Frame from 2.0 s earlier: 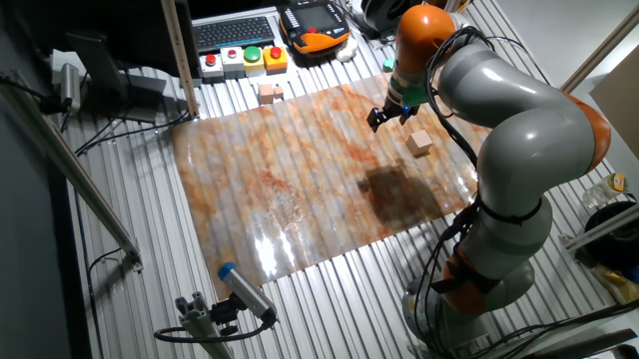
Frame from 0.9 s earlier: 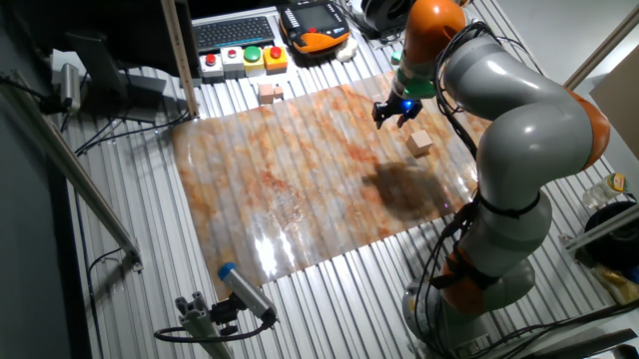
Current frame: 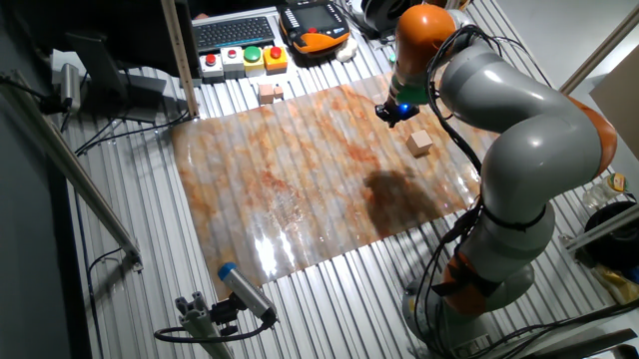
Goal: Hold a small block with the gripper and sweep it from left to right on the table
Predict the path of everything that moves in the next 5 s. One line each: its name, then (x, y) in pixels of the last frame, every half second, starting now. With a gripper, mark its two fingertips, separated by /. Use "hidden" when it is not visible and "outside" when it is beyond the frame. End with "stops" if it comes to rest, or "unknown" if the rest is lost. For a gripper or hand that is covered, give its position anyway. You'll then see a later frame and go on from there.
gripper: (390, 124)/(390, 124) (391, 122)/(391, 122) (391, 122)/(391, 122) (391, 123)/(391, 123) (391, 123)/(391, 123) (391, 123)/(391, 123) (391, 123)/(391, 123) (391, 123)/(391, 123) (403, 116)/(403, 116) (410, 114)/(410, 114) (411, 114)/(411, 114)

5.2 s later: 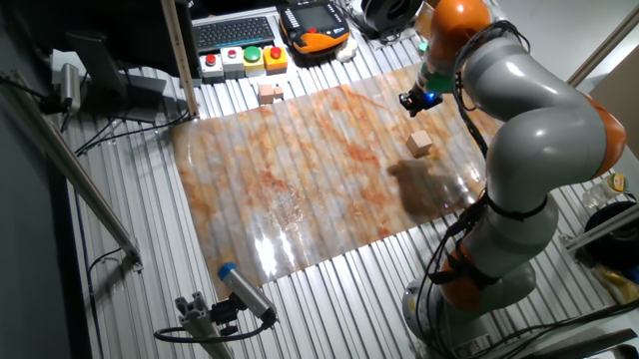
gripper: (411, 114)/(411, 114) (413, 113)/(418, 112) (418, 110)/(431, 108) (422, 110)/(430, 109) (426, 109)/(426, 109) (426, 109)/(426, 109) (421, 110)/(426, 109) (412, 114)/(425, 112) (412, 117)/(428, 114) (410, 124)/(427, 120) (409, 127)/(427, 123)

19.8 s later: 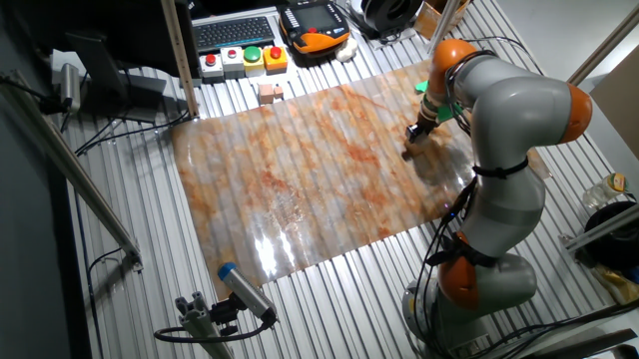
small wooden block: (419, 144) (417, 144) (416, 144) (415, 145) (413, 145) (411, 145) (409, 145) (407, 145) (406, 145) stops
gripper: (410, 140)/(422, 134) (409, 139)/(422, 134) (408, 140)/(420, 134) (407, 140)/(419, 134) (405, 140)/(417, 134) (403, 139)/(416, 134) (401, 140)/(414, 135) (400, 140)/(413, 135) (398, 140)/(411, 135) stops

